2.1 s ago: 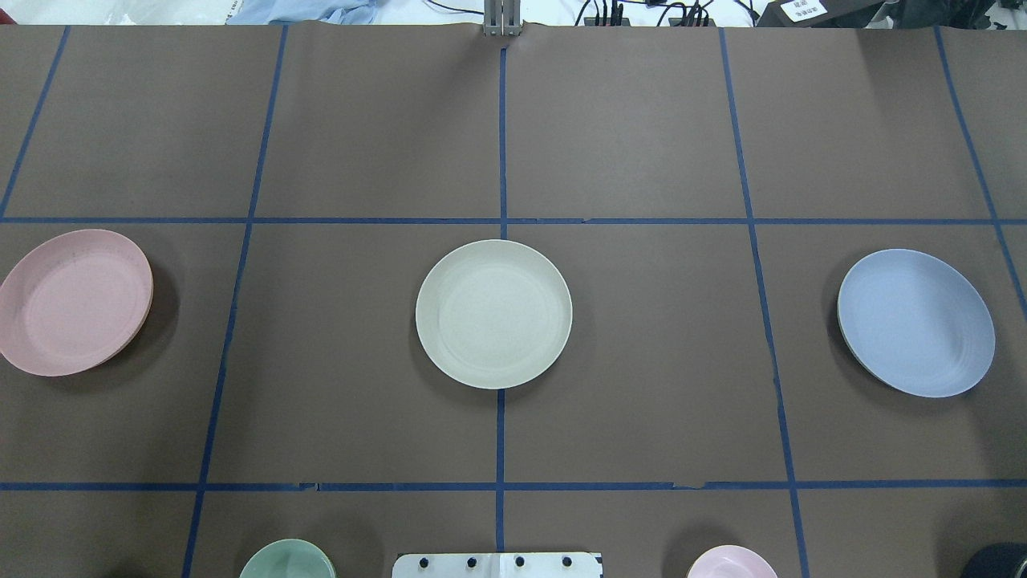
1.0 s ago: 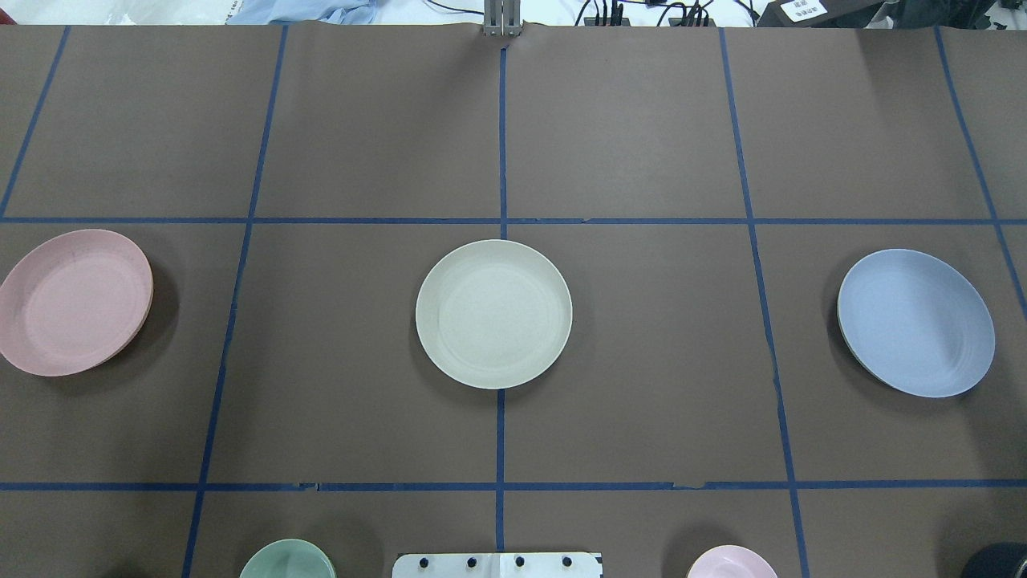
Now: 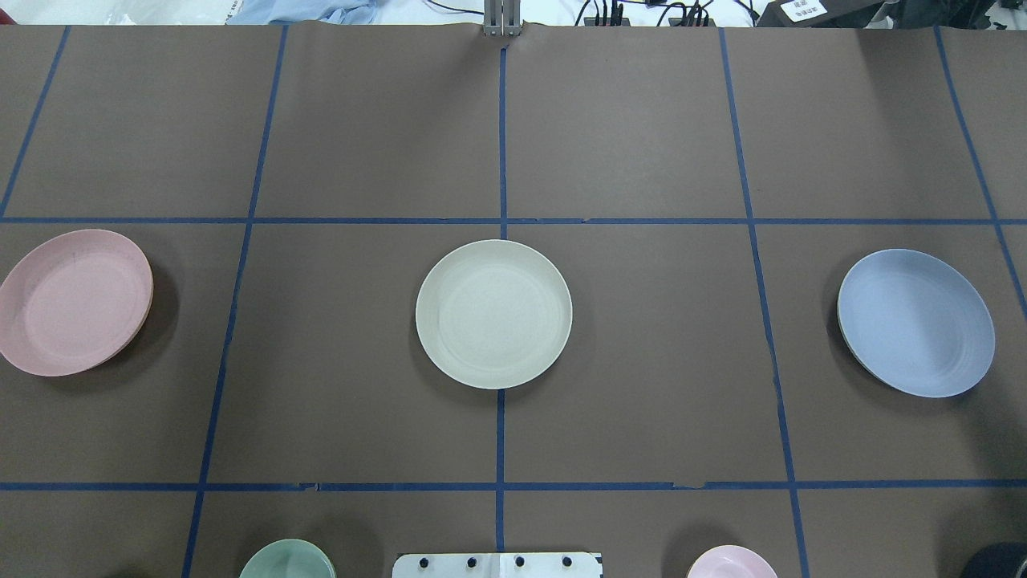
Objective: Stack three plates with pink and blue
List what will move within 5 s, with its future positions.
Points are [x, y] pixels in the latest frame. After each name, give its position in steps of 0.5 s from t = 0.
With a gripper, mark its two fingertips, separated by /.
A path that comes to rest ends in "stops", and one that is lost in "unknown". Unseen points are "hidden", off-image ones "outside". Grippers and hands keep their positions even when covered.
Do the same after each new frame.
pink plate: [74, 302] [74, 302] [74, 302] [74, 302] [75, 302] [78, 303] [91, 310] [111, 321] [176, 266] [323, 262] [471, 271]
robot's left gripper: outside outside outside outside outside/[9, 294] outside/[22, 306] [19, 301]/[25, 304] [50, 287]/[52, 288] [106, 236]/[108, 237] [246, 228]/[249, 228] [397, 264]/[399, 264]

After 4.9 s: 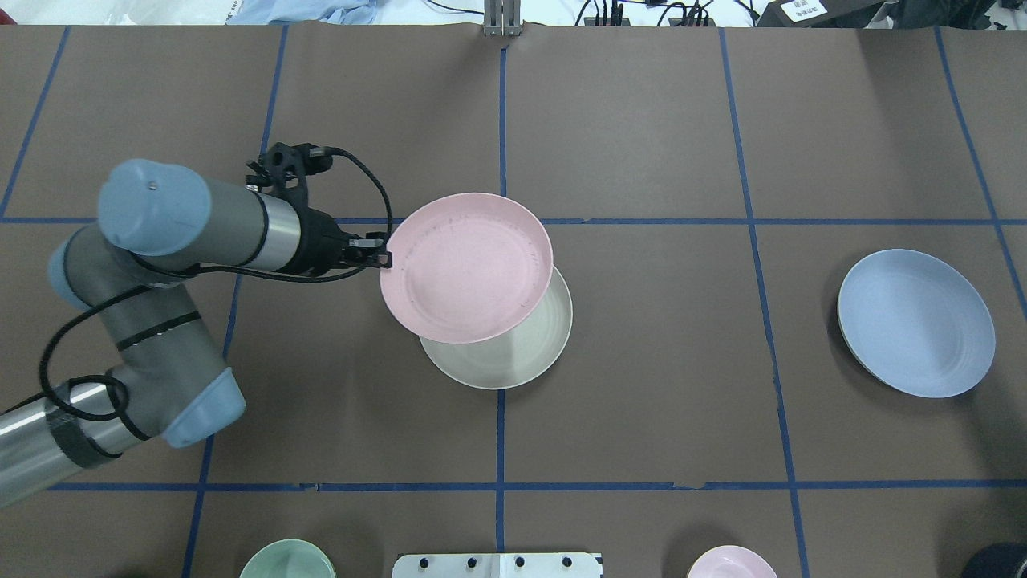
pink plate: [467, 268] [497, 294] [499, 297] [496, 299] [498, 307] stops
robot's left gripper: [385, 260]/[387, 260] [423, 287]/[425, 286] [421, 290]/[423, 289] [419, 290]/[421, 289] [421, 296]/[425, 296] [416, 296]/[430, 295] [368, 294]/[423, 297] [268, 253]/[325, 273] [221, 225]/[278, 251] stops
robot's right gripper: outside outside outside outside outside outside outside [1017, 275]/outside [996, 315]/outside [977, 324]/[1022, 318] [966, 326]/[990, 322]

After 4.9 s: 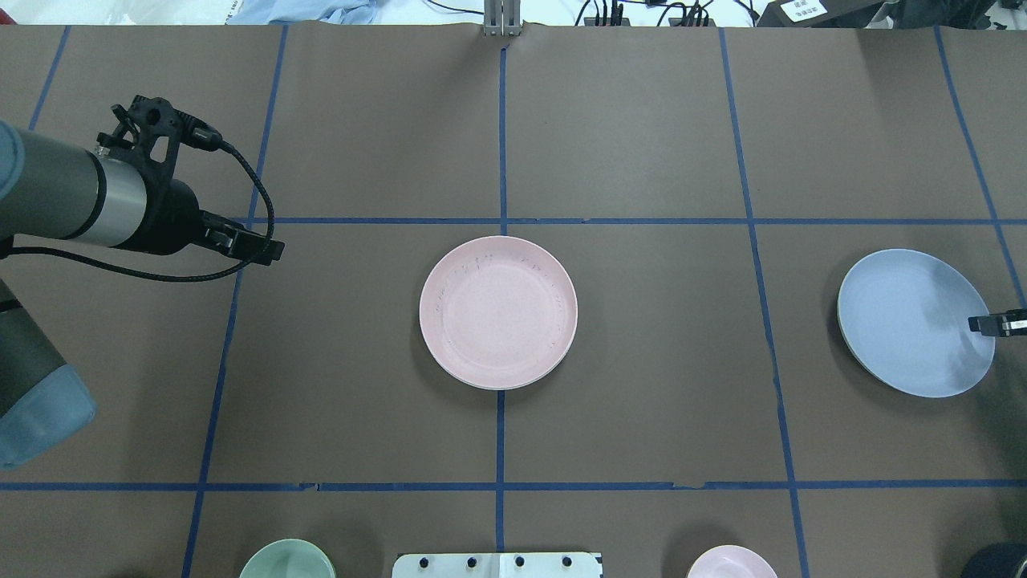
blue plate: [916, 323] [915, 341] [857, 312] [748, 229] [601, 229] [521, 280] [505, 311] stops
robot's left gripper: [221, 224]/[278, 250] [222, 225]/[279, 250] [221, 224]/[278, 250] [221, 225]/[279, 250] [220, 223]/[277, 248] [218, 221]/[276, 245] [217, 221]/[275, 246] [217, 222]/[275, 246] [214, 223]/[271, 248] [197, 222]/[256, 245] [173, 210]/[234, 232]
robot's right gripper: [967, 325]/[993, 321] [969, 325]/[975, 324] [926, 297]/[929, 297] [816, 227]/[818, 227] [668, 233]/[671, 234] [588, 302]/[590, 303] [577, 323]/[581, 324] [561, 314]/[583, 320] [583, 273]/[641, 285] [728, 198]/[794, 193] [959, 189]/[1022, 168]

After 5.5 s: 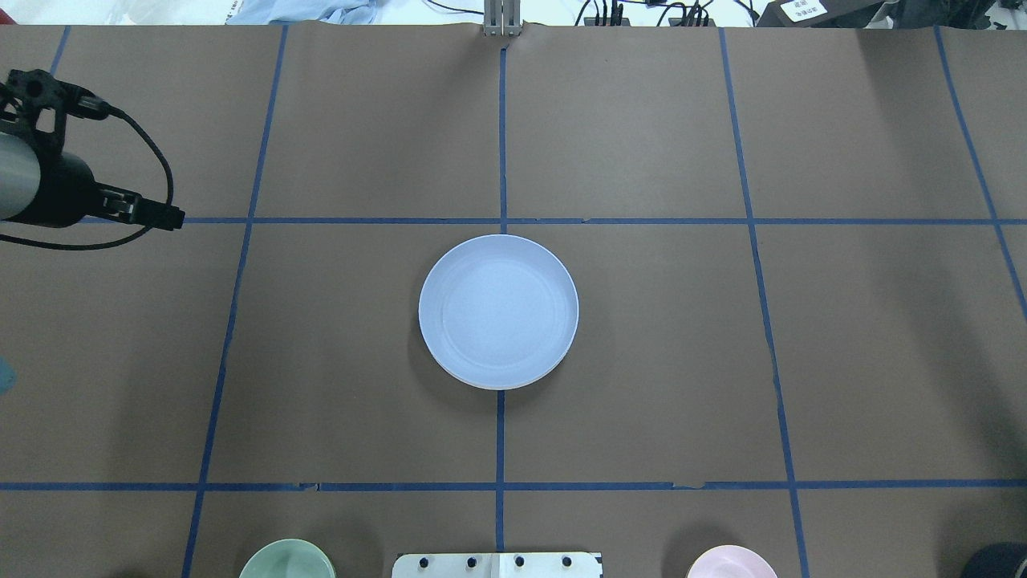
robot's left gripper: [113, 202]/[178, 220] outside outside outside stops

